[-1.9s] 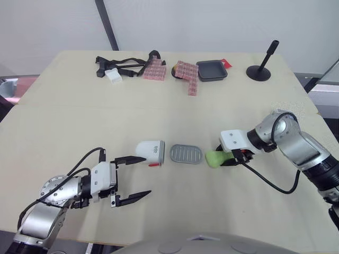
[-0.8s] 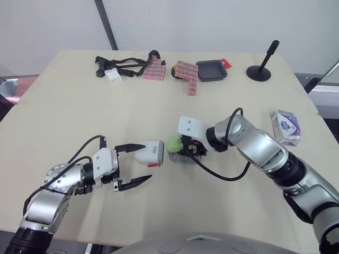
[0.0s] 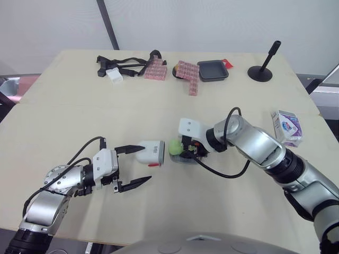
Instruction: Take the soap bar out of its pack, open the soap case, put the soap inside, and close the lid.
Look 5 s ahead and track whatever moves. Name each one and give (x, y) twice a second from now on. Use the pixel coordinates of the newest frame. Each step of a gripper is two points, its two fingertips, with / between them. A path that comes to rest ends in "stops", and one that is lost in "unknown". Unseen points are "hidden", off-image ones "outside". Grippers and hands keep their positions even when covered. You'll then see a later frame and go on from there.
left gripper: (146, 148)/(152, 176) (146, 148)/(152, 176) (147, 146)/(153, 174) (146, 142)/(150, 169) (147, 132)/(150, 159) (150, 134)/(148, 160) (154, 139)/(149, 162) stops
right gripper: (181, 141)/(179, 156) (181, 142)/(179, 157) (183, 139)/(180, 160) (199, 134)/(194, 158) (223, 154)/(216, 180) (228, 161)/(222, 189) (229, 162)/(223, 190) (230, 161)/(224, 189) (229, 159)/(225, 187) (228, 157)/(225, 185) (209, 147)/(205, 172)

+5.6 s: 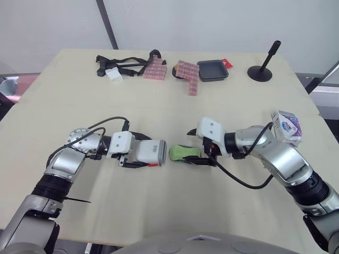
green soap bar: (185, 153) (185, 153) (185, 153) (185, 152) (186, 151) (189, 150) (191, 148) (192, 146) (188, 145) (185, 145) (183, 148)
gray slotted soap tray: (185, 155) (185, 155) (185, 155) (185, 154) (186, 152) (189, 151) (191, 149) (192, 148) (188, 146) (185, 146) (183, 149)
white soap case body with red tab: (151, 152) (151, 152) (151, 152) (152, 152) (155, 152) (162, 150) (169, 149) (175, 148) stops
left gripper: (153, 140)/(149, 165) (153, 140)/(149, 165) (153, 140)/(149, 165) (154, 140)/(150, 165) (157, 140)/(153, 165) (163, 138)/(161, 163) (170, 137)/(169, 162) (176, 135)/(176, 160) (179, 134)/(180, 159) (180, 134)/(180, 159) (178, 136)/(178, 161)
right gripper: (186, 134)/(182, 158) (187, 138)/(183, 161) (187, 142)/(184, 165) (187, 144)/(184, 163) (188, 144)/(185, 161) (191, 142)/(189, 160) (194, 140)/(193, 158) (196, 138)/(195, 157) (197, 135)/(196, 155) (204, 132)/(204, 154) (207, 141)/(206, 147)

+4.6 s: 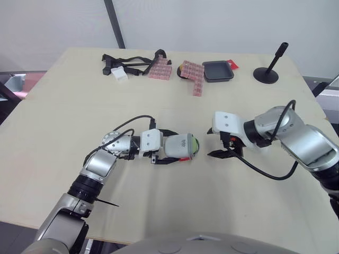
green soap bar: (185, 145) (182, 148) (183, 147) (185, 145) (187, 143) (189, 142) (192, 144) (192, 142) stops
gray slotted soap tray: (185, 146) (183, 149) (183, 148) (185, 146) (187, 144) (189, 143) (193, 145) (193, 143) stops
white soap case body with red tab: (179, 146) (177, 149) (177, 147) (179, 145) (181, 143) (183, 142) (185, 145) (186, 143) stops
left gripper: (180, 134)/(180, 159) (178, 137)/(177, 162) (178, 135)/(178, 160) (180, 133)/(180, 158) (182, 131)/(182, 156) (184, 130)/(184, 155) (188, 132)/(188, 158) (188, 130)/(188, 156) stops
right gripper: (207, 133)/(207, 154) (207, 143)/(206, 146) (198, 149)/(197, 152) (202, 148)/(199, 152) (206, 147)/(201, 151) (208, 146)/(200, 151) (197, 147)/(189, 154) (194, 148)/(186, 153) (193, 146)/(184, 149) stops

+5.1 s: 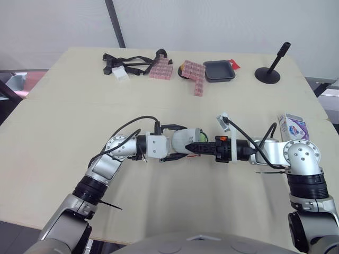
green soap bar: (192, 141) (191, 143) (210, 145) (210, 140) (209, 137) (207, 138) (208, 138) (208, 138) (208, 136) (207, 137) (204, 140)
gray slotted soap tray: (193, 142) (192, 143) (211, 144) (210, 139) (209, 136) (208, 137) (208, 137) (209, 137) (208, 135) (207, 136) (204, 138)
white soap case body with red tab: (186, 141) (186, 144) (204, 147) (205, 141) (205, 138) (204, 139) (204, 139) (205, 139) (205, 137) (204, 138) (203, 140)
left gripper: (188, 128)/(188, 154) (189, 130)/(190, 158) (175, 123)/(178, 147) (191, 123)/(195, 147) (201, 123)/(206, 148) (203, 125)/(208, 150) (204, 124)/(208, 148) (204, 123)/(209, 147) (203, 128)/(206, 143) (202, 129)/(206, 144) (200, 133)/(203, 148)
right gripper: (192, 145)/(185, 147) (192, 148)/(185, 150) (216, 135)/(206, 157) (213, 132)/(207, 150) (210, 130)/(208, 145) (209, 130)/(207, 146) (209, 130)/(207, 146) (210, 130)/(208, 146) (210, 129)/(207, 144) (208, 129)/(206, 146) (208, 128)/(206, 151)

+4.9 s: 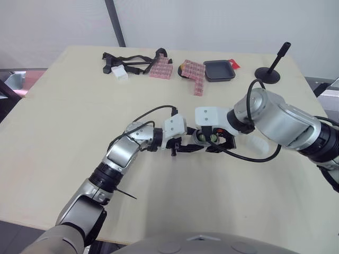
green soap bar: (205, 139) (199, 143) (194, 147) (191, 147) (190, 148) (192, 152) (193, 152) (194, 152) (195, 152) (195, 152) (197, 149)
gray slotted soap tray: (206, 137) (200, 141) (194, 145) (191, 145) (190, 146) (192, 150) (193, 150) (194, 150) (195, 150) (195, 150) (197, 147)
white soap case body with red tab: (204, 139) (198, 144) (193, 148) (190, 148) (190, 149) (192, 152) (193, 152) (194, 152) (194, 152) (194, 152) (197, 149)
white soap case lid: (258, 145) hidden hidden (256, 143) (253, 141) (253, 141) (255, 142) (258, 144) (255, 141) (250, 137) (223, 138)
left gripper: (201, 132)/(204, 147) (195, 136)/(198, 152) (188, 139)/(192, 156) (185, 139)/(189, 156) (184, 140)/(189, 157) (186, 143)/(190, 161) (187, 143)/(191, 161) (188, 142)/(192, 160) (189, 142)/(192, 160) (189, 142)/(192, 160) (192, 140)/(196, 157)
right gripper: (207, 128)/(205, 151) (214, 128)/(209, 151) (221, 129)/(213, 151) (286, 151)/(266, 165) (302, 162)/(281, 175) (294, 135)/(283, 156) (279, 135)/(270, 154) (264, 134)/(257, 152) (256, 132)/(249, 149) (251, 129)/(246, 144) (221, 128)/(221, 146)

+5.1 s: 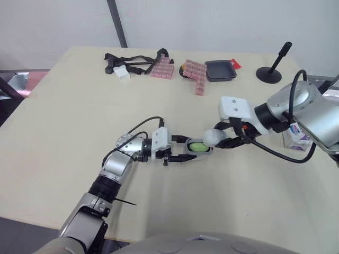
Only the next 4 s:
white soap case lid: (217, 138) (203, 139) (202, 142) (201, 143) (200, 143) stops
right gripper: (214, 128)/(215, 146) (201, 129)/(202, 147) (200, 132)/(202, 150) (199, 132)/(200, 150) (198, 132)/(199, 151) (197, 132)/(199, 150) (200, 132)/(202, 159) (207, 138)/(207, 167) (220, 143)/(219, 163)

